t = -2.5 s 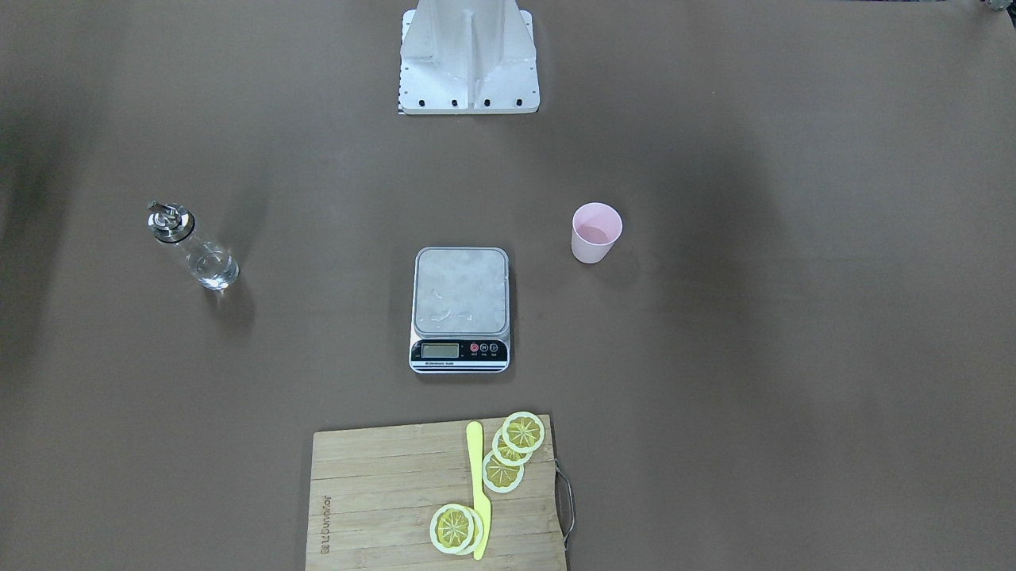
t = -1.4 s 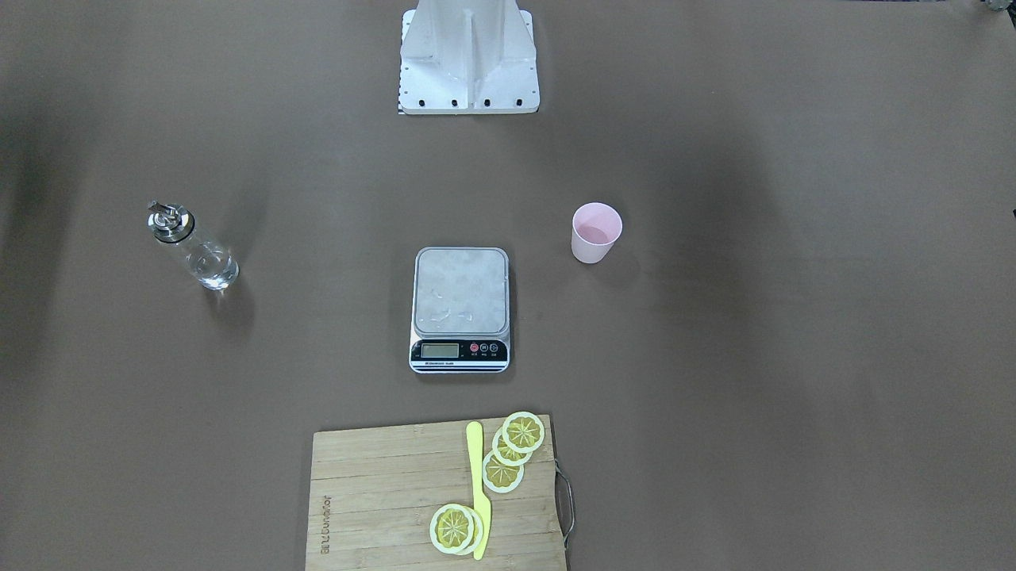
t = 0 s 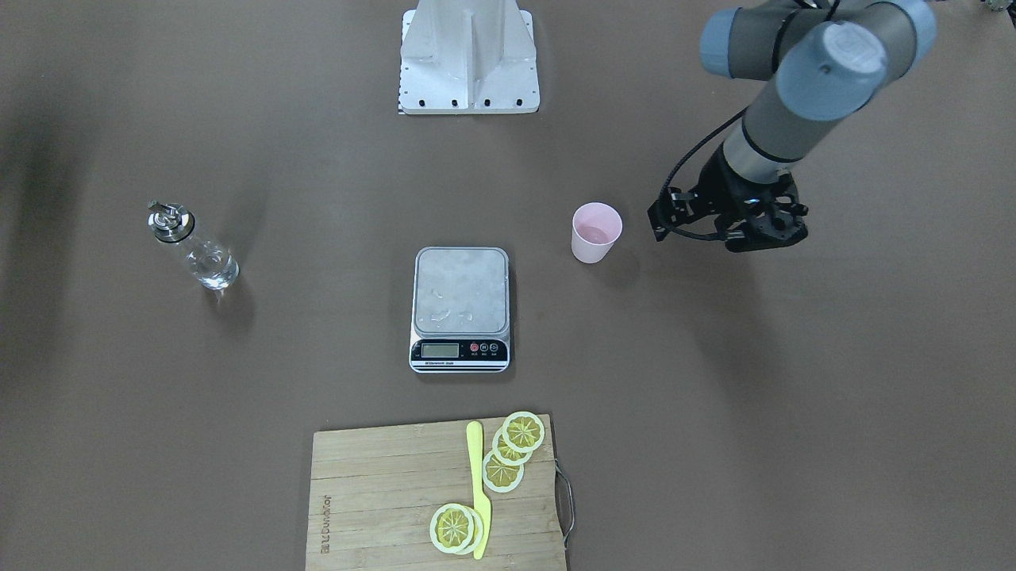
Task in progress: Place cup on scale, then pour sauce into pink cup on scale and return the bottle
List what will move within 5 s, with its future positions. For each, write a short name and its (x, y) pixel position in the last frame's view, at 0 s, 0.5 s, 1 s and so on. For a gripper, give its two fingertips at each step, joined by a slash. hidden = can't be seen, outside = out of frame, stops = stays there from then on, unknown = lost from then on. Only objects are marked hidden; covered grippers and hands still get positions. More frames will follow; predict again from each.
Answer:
pink plastic cup: (595, 233) (595, 233) (592, 232) (581, 230) (566, 232) (525, 251) (484, 270) (461, 282) stops
robot's left gripper: (719, 230)/(663, 235) (672, 221)/(620, 227) (650, 218)/(605, 222) (621, 221)/(609, 222) (592, 217)/(590, 217) (546, 228)/(544, 228) (493, 249)/(491, 249) (483, 267)/(481, 267) (504, 265)/(466, 273) (563, 252)/(505, 263) (635, 237)/(577, 247)
robot's right gripper: outside outside outside outside outside (47, 213)/outside (84, 198)/(29, 239) (113, 187)/(64, 233) (126, 194)/(82, 241) (156, 200)/(113, 248) (172, 206)/(130, 254)

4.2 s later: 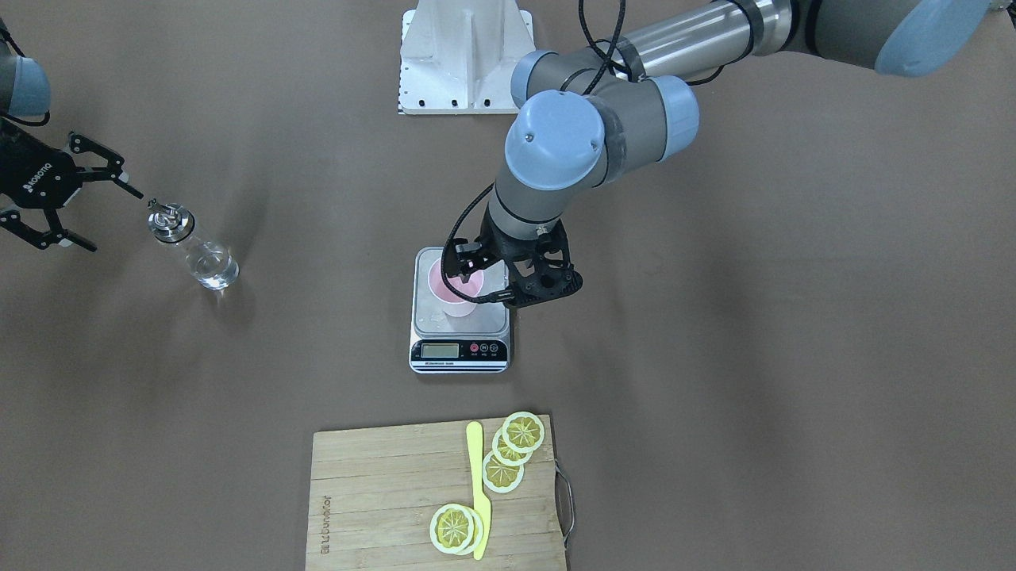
clear glass bottle with metal spout: (195, 249) (195, 249) (195, 249) (195, 249) (195, 249) (195, 249) (193, 249) (190, 248) (186, 248) (210, 245) (248, 238)
robot's left gripper: (522, 263)/(469, 274) (609, 243)/(551, 253) (644, 236)/(585, 246) (657, 236)/(599, 248) (660, 237)/(601, 250) (661, 237)/(603, 250) (660, 237)/(602, 249) (660, 237)/(602, 249) (660, 233)/(601, 246) (660, 228)/(600, 240) (715, 243)/(653, 253)
robot's right gripper: (139, 199)/(95, 246) (169, 202)/(126, 250) (169, 212)/(125, 259) (187, 217)/(141, 262) (209, 224)/(164, 267) (217, 232)/(173, 274) (221, 241)/(180, 283) (226, 242)/(188, 282) (218, 248)/(188, 279) (234, 245)/(202, 277) (284, 242)/(245, 270)

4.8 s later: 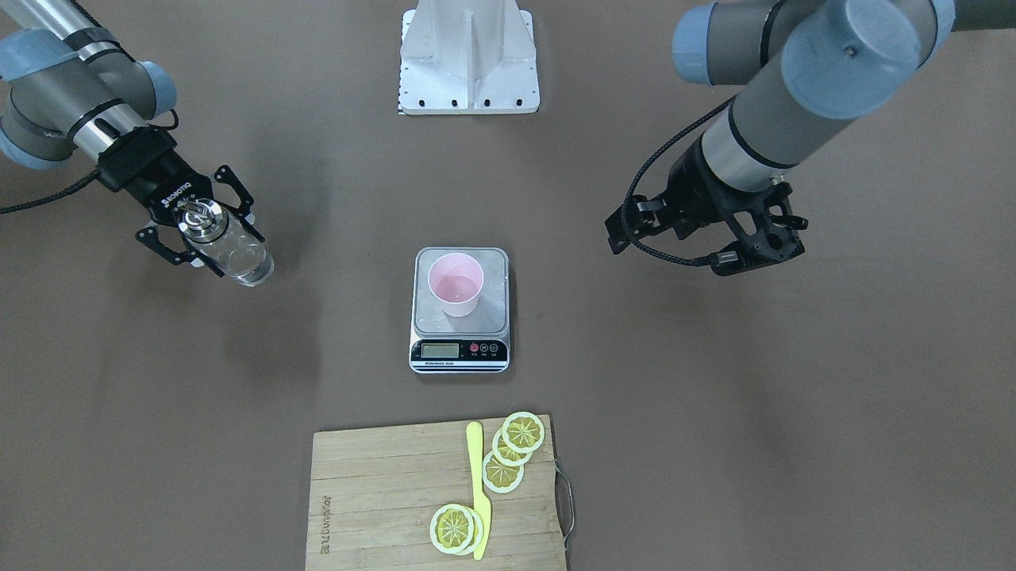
clear glass bottle with metal spout: (225, 243) (275, 232) (324, 221) (352, 224) (364, 240) (364, 247) (357, 250) (350, 251) (341, 252) (344, 257) (335, 253)
robot's left gripper: (677, 234)/(617, 246) (768, 248)/(702, 255) (845, 258)/(777, 261) (886, 262)/(818, 261) (900, 262)/(832, 262) (938, 263)/(868, 261) stops
robot's right gripper: (261, 247)/(225, 277) (333, 240)/(293, 263) (367, 232)/(328, 248) (365, 227)/(329, 243) (380, 247)/(345, 263) (376, 262)/(344, 279) (363, 260)/(336, 278) (355, 258)/(334, 279) (337, 258)/(322, 281) (335, 261)/(324, 286) (334, 265)/(327, 292)

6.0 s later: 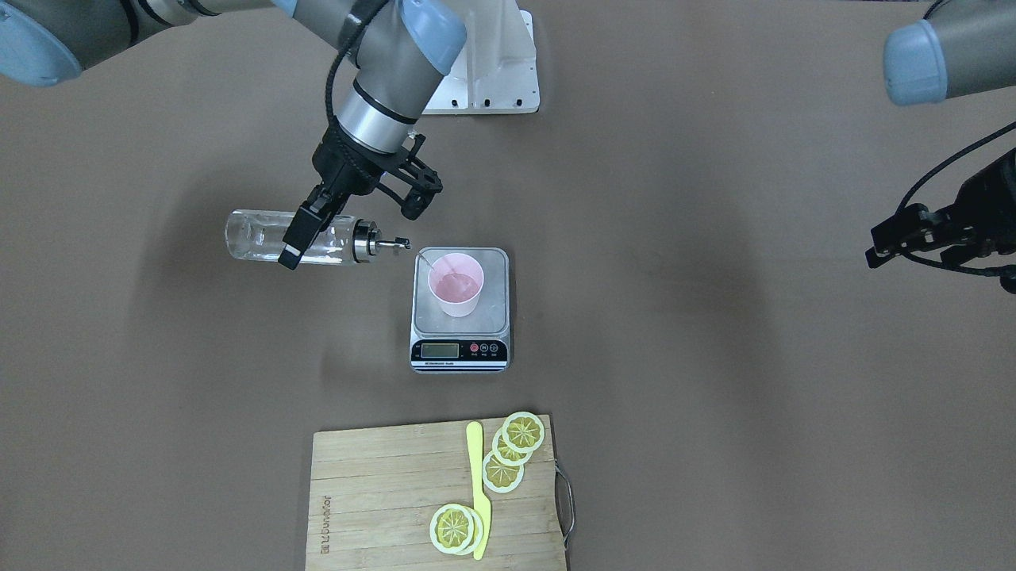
clear glass bottle with metal spout: (305, 238) (227, 247) (149, 255) (72, 300) (45, 310) (38, 304) (39, 301) (42, 298) (45, 294) (48, 290) (51, 286)
robot's right gripper: (305, 246)/(286, 268) (274, 244)/(236, 265) (185, 257)/(136, 285) (105, 305)/(58, 339) (74, 312)/(29, 346) (65, 300)/(23, 335) (74, 297)/(35, 331) (75, 295)/(37, 328) (77, 292)/(40, 325) (84, 271)/(34, 319) (65, 243)/(16, 288)

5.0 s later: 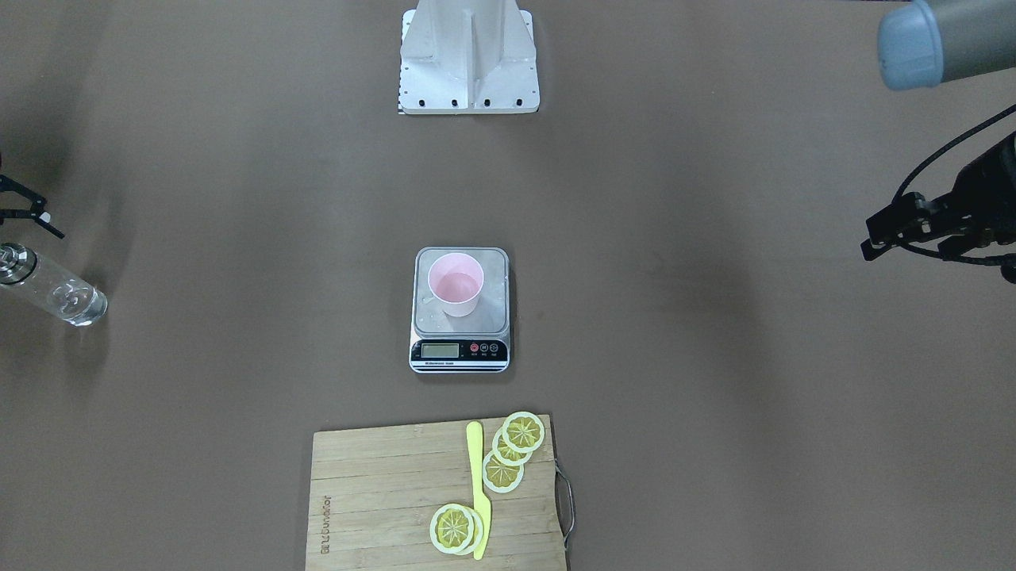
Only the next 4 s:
robot's left gripper: (939, 254)/(867, 253) (939, 250)/(867, 248) (942, 250)/(870, 249) (950, 252)/(877, 252) (991, 258)/(912, 251) outside outside outside outside
robot's right gripper: (61, 240)/(12, 285) outside outside outside outside outside outside outside outside

